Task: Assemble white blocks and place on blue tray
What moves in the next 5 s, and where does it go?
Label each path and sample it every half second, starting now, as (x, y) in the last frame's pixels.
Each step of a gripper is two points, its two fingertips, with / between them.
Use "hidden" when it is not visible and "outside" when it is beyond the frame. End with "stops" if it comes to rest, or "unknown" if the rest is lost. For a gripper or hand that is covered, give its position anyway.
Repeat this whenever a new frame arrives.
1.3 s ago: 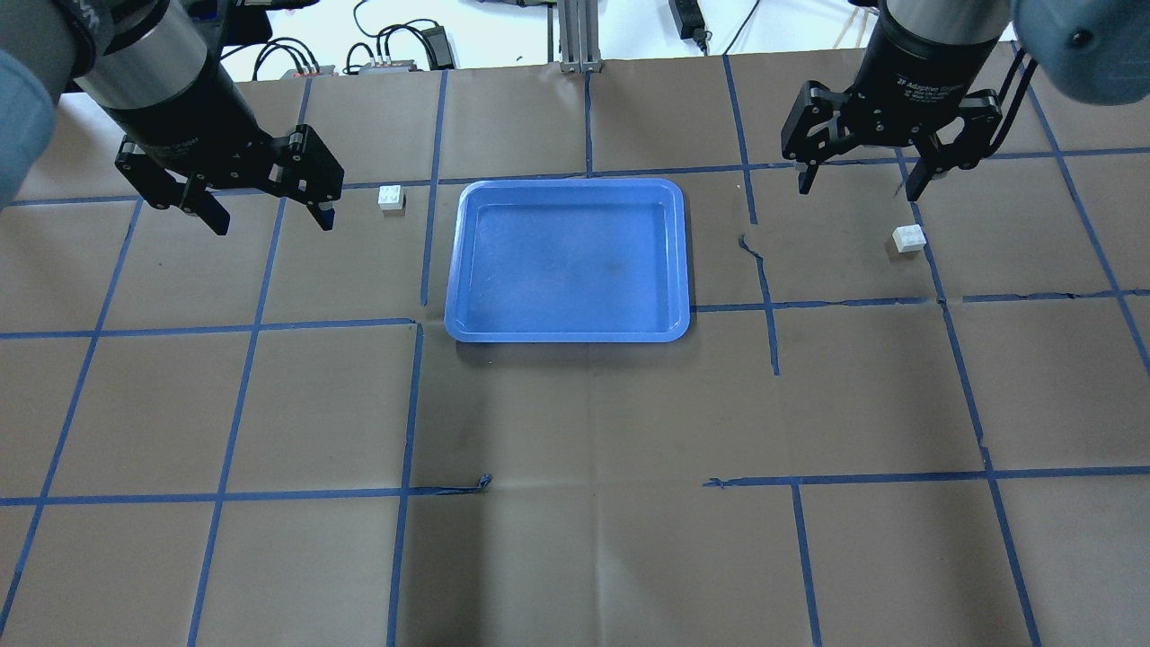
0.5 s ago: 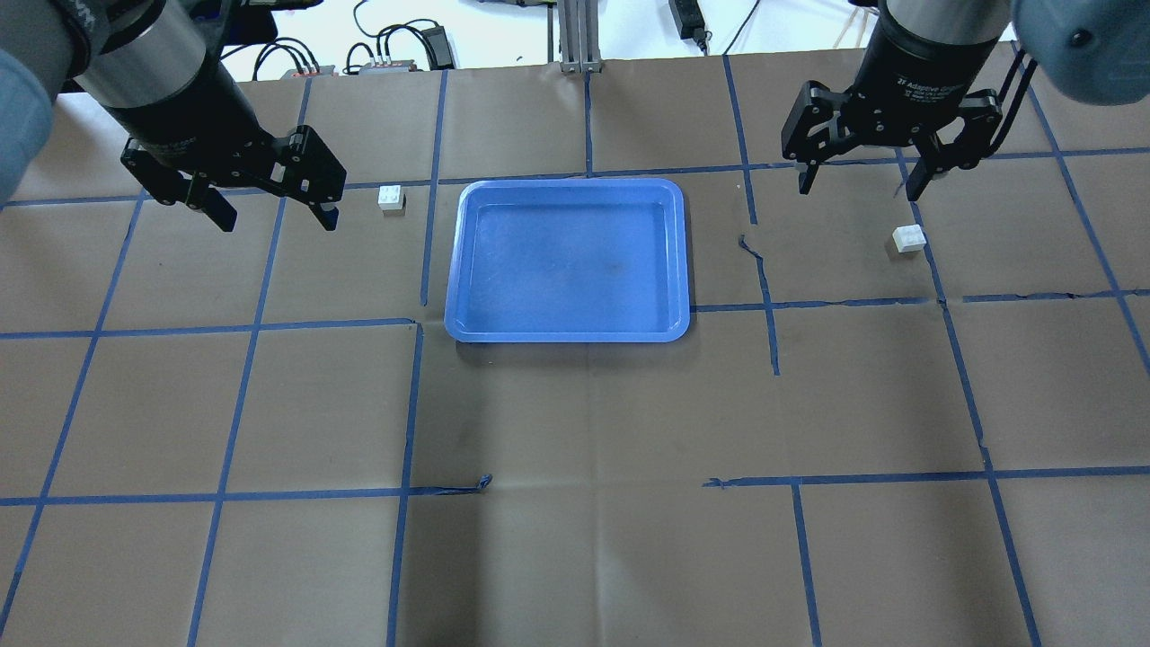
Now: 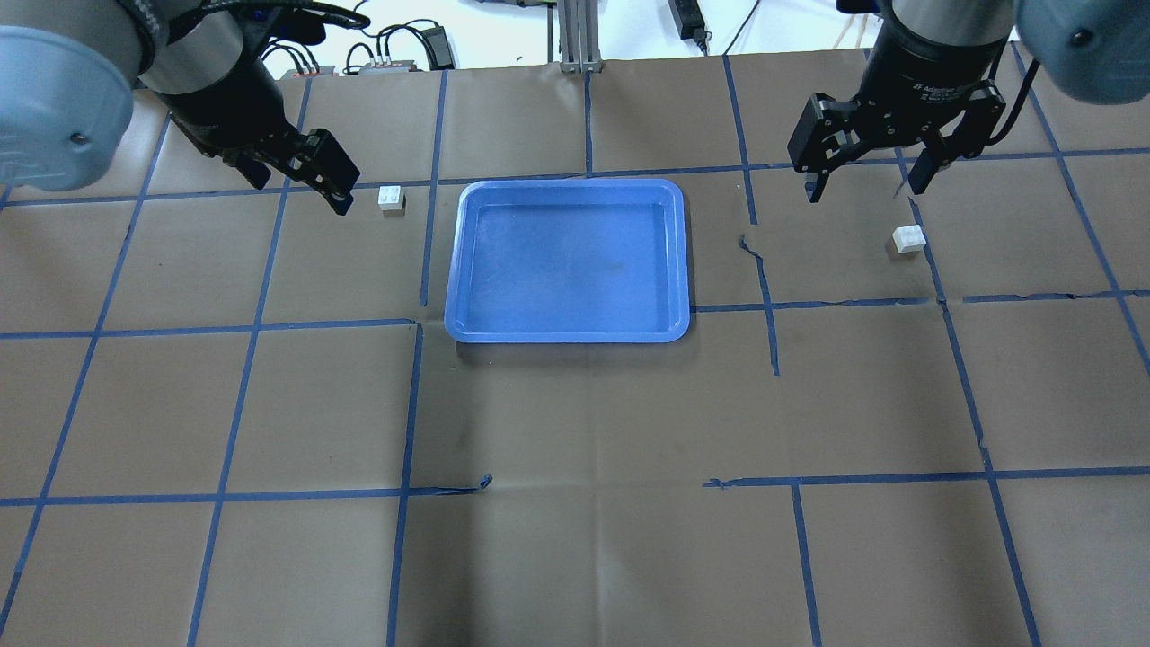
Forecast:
small white block: (390, 198) (390, 198) (390, 198) (390, 198) (390, 198) (390, 198) (390, 194) (389, 185) (407, 179) (487, 216) (539, 238)
robot's left gripper: (270, 182)/(345, 205) (323, 153)/(366, 197) (367, 139)/(379, 191) (388, 134)/(385, 183) (387, 146)/(377, 191) (388, 166)/(378, 210) (392, 181)/(384, 217) (386, 178)/(382, 195) (401, 168)/(397, 186) (489, 212)/(487, 231) (538, 233)/(538, 253)
robot's right gripper: (815, 195)/(909, 187) (867, 189)/(954, 170) (902, 191)/(962, 146) (966, 185)/(979, 118) (1007, 174)/(981, 108) (1008, 173)/(979, 109) (973, 208)/(947, 152) (937, 231)/(915, 179) (927, 251)/(905, 201) (925, 261)/(901, 212) (917, 261)/(901, 226)

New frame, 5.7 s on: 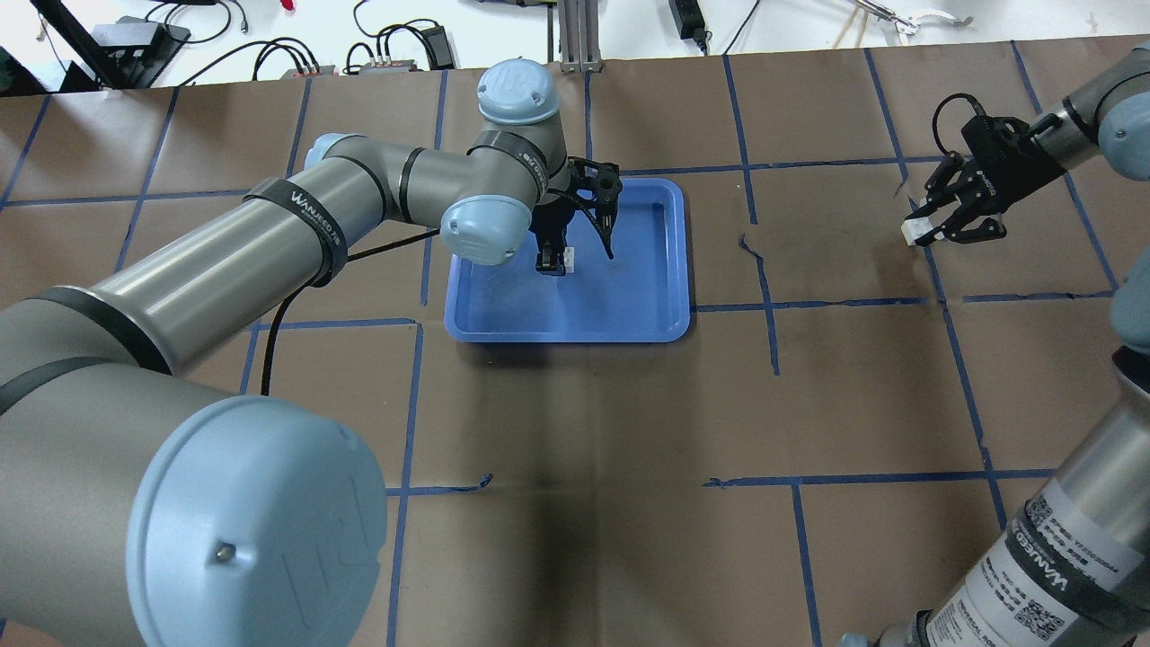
small white block: (916, 230) (918, 197) (880, 182) (821, 189) (749, 194) (682, 211) (617, 229) (603, 243) (593, 259) stops
robot's left gripper: (560, 251)/(559, 270) (564, 247)/(562, 282) (564, 225)/(561, 272) (524, 188)/(523, 240) (440, 168)/(448, 227) (370, 169)/(410, 226) (299, 190)/(382, 216) (266, 199)/(362, 207) (222, 196)/(325, 202) (196, 211)/(301, 210) (200, 213)/(305, 212)
robot's right gripper: (919, 242)/(910, 223) (924, 210)/(918, 190) (876, 197)/(872, 176) (821, 204)/(819, 182) (741, 207)/(742, 186) (648, 219)/(652, 198) (607, 241)/(609, 220) (595, 257)/(596, 236) (586, 269)/(586, 248) (588, 287)/(588, 267) (586, 279)/(587, 259)

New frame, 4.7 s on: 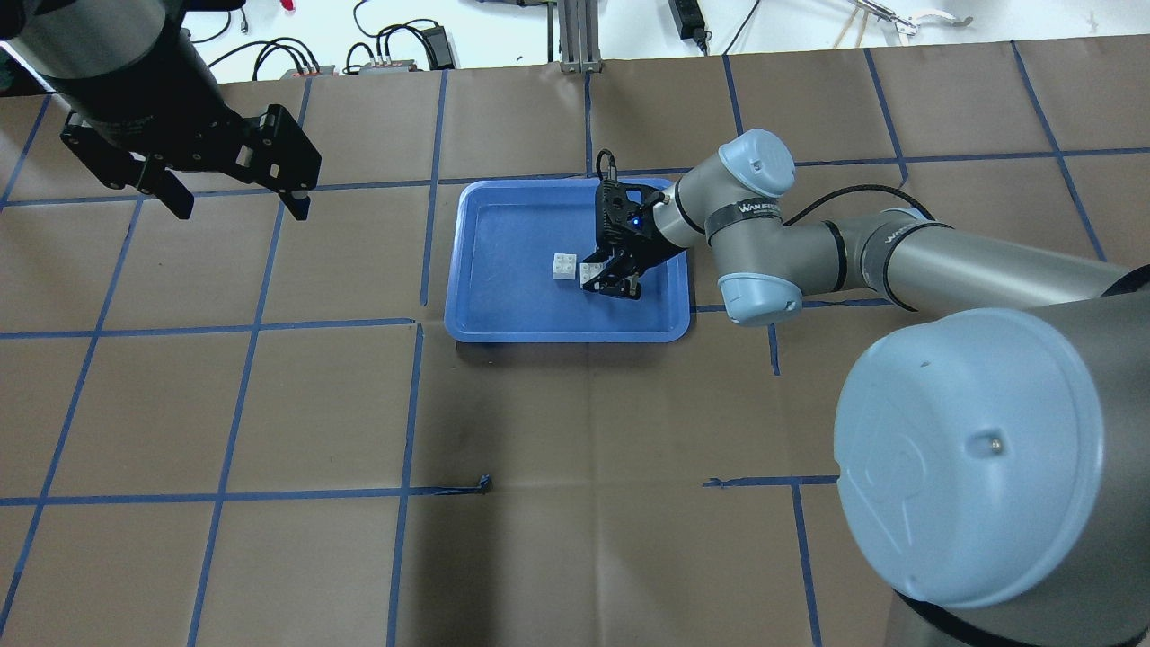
robot's left gripper: (197, 212)/(302, 211) (202, 214)/(306, 212) (213, 198)/(314, 187) (259, 209)/(357, 205) (259, 213)/(357, 210) (253, 212)/(350, 209) stops
robot's right gripper: (588, 287)/(588, 266) (585, 273)/(586, 252) (584, 272)/(586, 251) (584, 272)/(586, 252) (584, 274)/(586, 254) (584, 277)/(586, 257) (584, 278)/(586, 258) (584, 278)/(586, 258) (583, 283)/(585, 253) (578, 285)/(581, 248) (582, 285)/(587, 239)

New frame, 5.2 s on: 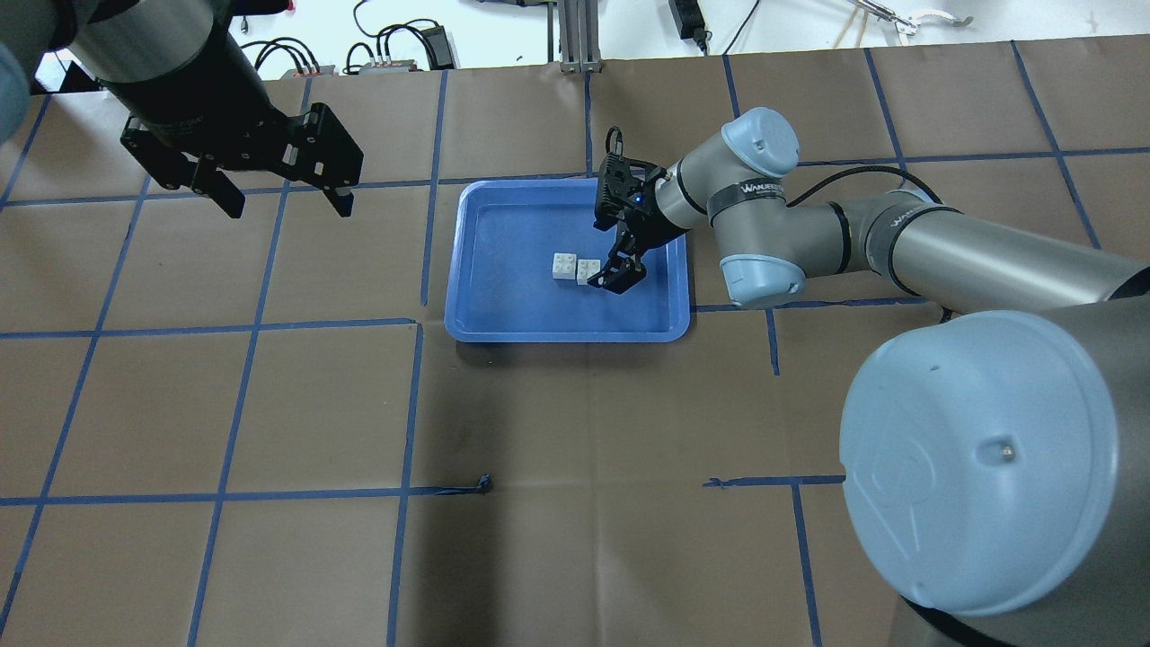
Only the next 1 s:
robot's right gripper: (593, 282)/(599, 230) (661, 262)/(681, 213) (776, 217)/(839, 185)

